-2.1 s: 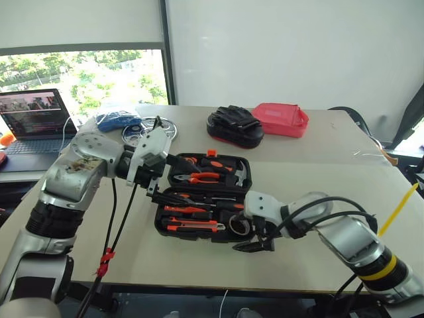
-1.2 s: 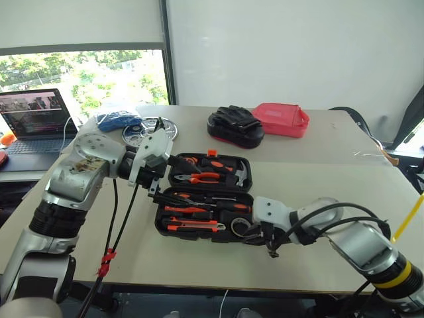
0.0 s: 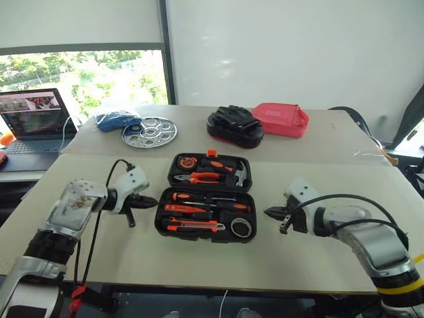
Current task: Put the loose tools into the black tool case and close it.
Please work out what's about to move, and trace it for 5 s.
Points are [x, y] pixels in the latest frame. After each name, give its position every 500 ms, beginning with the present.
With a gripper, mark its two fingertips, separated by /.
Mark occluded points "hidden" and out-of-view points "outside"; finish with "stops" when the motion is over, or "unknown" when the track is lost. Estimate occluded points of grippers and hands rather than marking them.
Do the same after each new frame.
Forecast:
black tool case: [206, 199] [208, 199] [213, 204] [213, 213] [211, 220] [211, 220] [213, 220] [214, 219] [215, 219] [214, 219] [211, 218]
black tape roll: [241, 228] [242, 228] [250, 232] [251, 243] [250, 252] [249, 252] [252, 253] [253, 253] [255, 253] [253, 252] [251, 251]
left gripper: [158, 204]/[157, 201] [161, 209]/[160, 205] [164, 222]/[163, 218] [160, 233]/[160, 228] [156, 243]/[156, 238] [144, 216]/[137, 204] [158, 199]/[150, 190] [167, 194]/[165, 188] [171, 185]/[171, 180] [175, 188]/[175, 183] [178, 198]/[177, 194]
right gripper: [263, 212]/[266, 210] [256, 215]/[258, 211] [262, 217]/[264, 214] [265, 237]/[266, 233] [265, 248]/[266, 242] [275, 229]/[279, 222] [262, 210]/[267, 201] [254, 196]/[256, 191] [252, 194]/[253, 191] stops

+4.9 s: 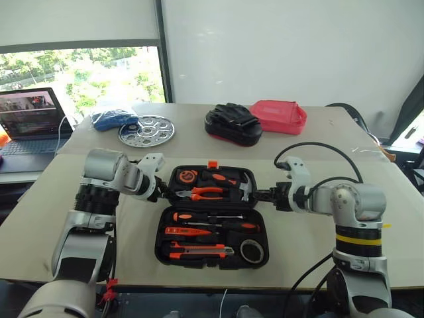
black tool case: [212, 219] [209, 216] [206, 214] [206, 214] [206, 214] [205, 214] [204, 214] [202, 214] stops
black tape roll: [252, 252] [247, 249] [242, 248] [242, 248] [242, 248] [241, 249] [239, 249] [238, 249] stops
left gripper: [178, 199]/[177, 195] [179, 195]/[178, 191] [172, 189]/[171, 185] [172, 187]/[171, 183] [172, 187]/[171, 184] [172, 188]/[172, 184] [171, 188]/[171, 184] [170, 188]/[170, 184] [170, 188]/[169, 184] [169, 188]/[168, 184] [167, 192]/[167, 185]

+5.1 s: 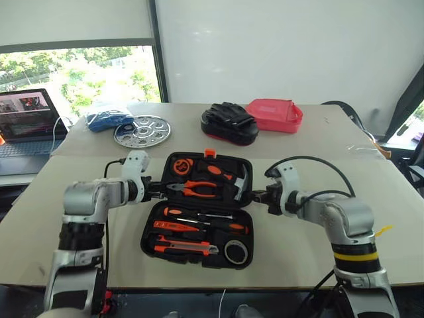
black tool case: [200, 211] [201, 211] [205, 204] [205, 207] [201, 216] [201, 224] [201, 232] [200, 237] stops
left gripper: [166, 193]/[166, 185] [162, 191]/[161, 185] [163, 187]/[161, 180] [161, 190]/[158, 184] [158, 195]/[153, 189] [143, 216]/[135, 200] [127, 241]/[117, 217] [130, 218]/[120, 191] [150, 219]/[143, 200] [170, 220]/[166, 210] [179, 228]/[178, 224]
right gripper: [246, 197]/[248, 193] [250, 199]/[252, 194] [254, 193]/[256, 187] [254, 198]/[258, 193] [254, 208]/[258, 203] [256, 235]/[259, 218] [259, 266]/[263, 234] [259, 276]/[265, 236] [251, 277]/[256, 250] [244, 277]/[247, 263] [233, 276]/[235, 272]

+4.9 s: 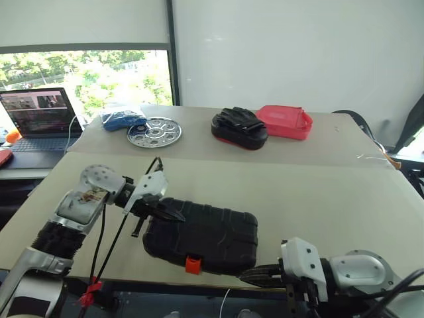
black tool case: [201, 237] [202, 236] [208, 230] [212, 225] [214, 220] [211, 217] [211, 209] stops
left gripper: [185, 221]/[184, 217] [142, 269]/[143, 264] [157, 260]/[158, 256] [171, 246]/[172, 242] [174, 238]/[175, 234] [166, 236]/[167, 232] [175, 231]/[176, 227] [189, 216]/[189, 212] [203, 201]/[203, 198] [213, 199]/[212, 196] [217, 203]/[216, 199]
right gripper: [238, 278]/[239, 274] [234, 277]/[236, 273] [240, 275]/[242, 271] [246, 278]/[248, 274] [245, 278]/[247, 275] [238, 258]/[240, 255] [245, 242]/[247, 239] [236, 241]/[238, 238] [227, 240]/[229, 237] [216, 240]/[218, 238] [210, 238]/[212, 235]

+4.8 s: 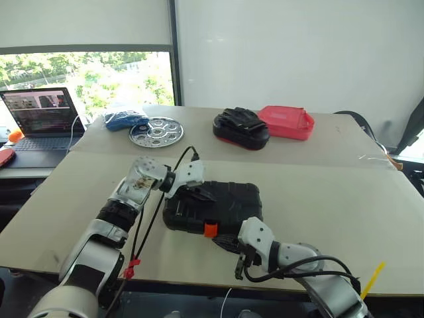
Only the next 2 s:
right gripper: [211, 240]/[213, 237] [207, 235]/[209, 233] [203, 232]/[206, 229] stops

